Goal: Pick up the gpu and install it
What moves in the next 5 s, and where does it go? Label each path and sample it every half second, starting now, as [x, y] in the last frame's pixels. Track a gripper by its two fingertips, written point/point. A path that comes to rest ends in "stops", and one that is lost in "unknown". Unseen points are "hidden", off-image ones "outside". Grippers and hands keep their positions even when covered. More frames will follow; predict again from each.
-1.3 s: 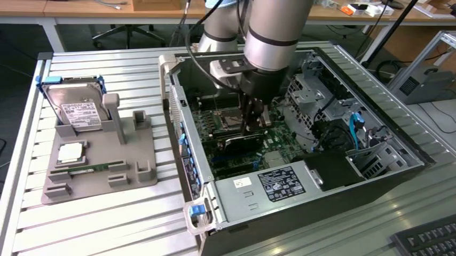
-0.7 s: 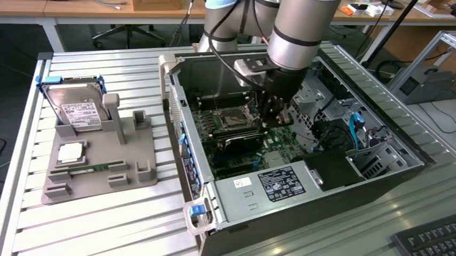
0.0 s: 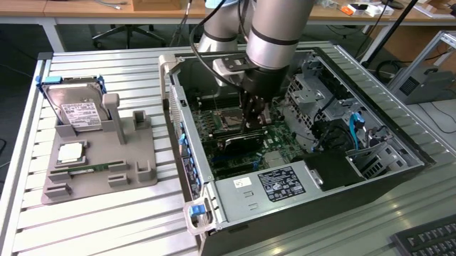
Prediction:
gripper: [245, 128]/[245, 128] [238, 129]/[238, 129] [234, 133]/[234, 133] [230, 134]/[230, 134] [229, 135]/[229, 135] [228, 136]/[228, 136] [227, 137]/[227, 137] [226, 137]/[226, 138] [226, 139]/[226, 139] stops

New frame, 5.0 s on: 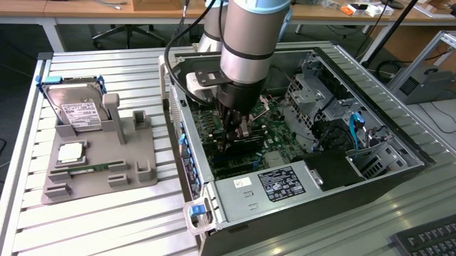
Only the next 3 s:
gripper: [228, 141]/[228, 141] [228, 140]/[228, 140] [230, 137]/[230, 138] [238, 136]/[238, 136] [246, 135]/[246, 135] [254, 133]/[254, 133] [256, 133]/[257, 133]

